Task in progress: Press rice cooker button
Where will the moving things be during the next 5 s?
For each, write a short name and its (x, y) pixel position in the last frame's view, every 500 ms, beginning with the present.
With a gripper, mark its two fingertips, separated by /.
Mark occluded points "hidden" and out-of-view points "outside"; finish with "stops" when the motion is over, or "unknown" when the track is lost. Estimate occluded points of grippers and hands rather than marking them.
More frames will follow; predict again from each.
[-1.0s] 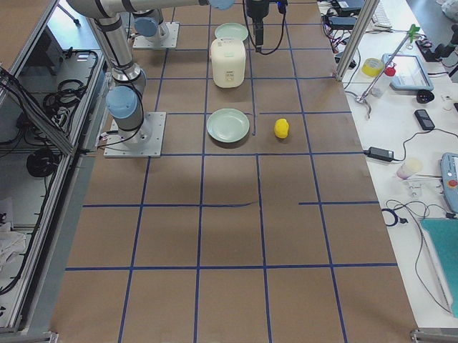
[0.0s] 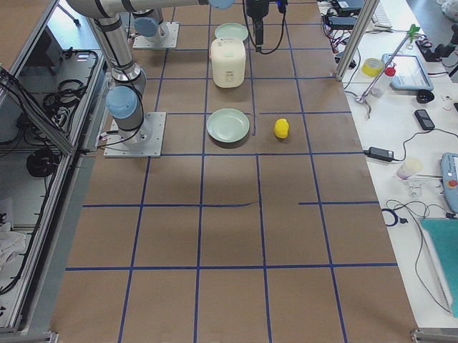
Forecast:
black robot gripper: (258, 51)/(258, 50) (258, 51)/(258, 50) (258, 51)/(258, 50) (255, 48)/(255, 46) (244, 46)/(244, 45) (234, 45)/(234, 44) (231, 49)/(231, 48) (229, 53)/(229, 52) stops

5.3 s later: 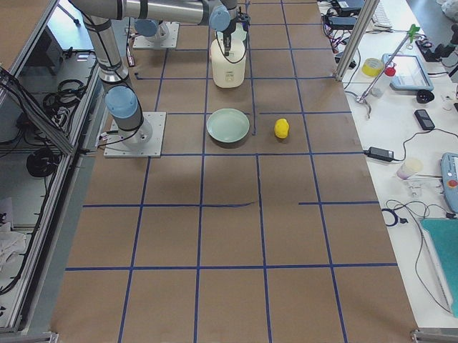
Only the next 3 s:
cream rice cooker: (228, 63) (228, 59) (228, 55) (228, 51) stops
black robot gripper: (227, 56)/(227, 54) (235, 52)/(235, 51) (244, 49)/(244, 47) (253, 45)/(253, 44) (254, 46)/(254, 44) stops

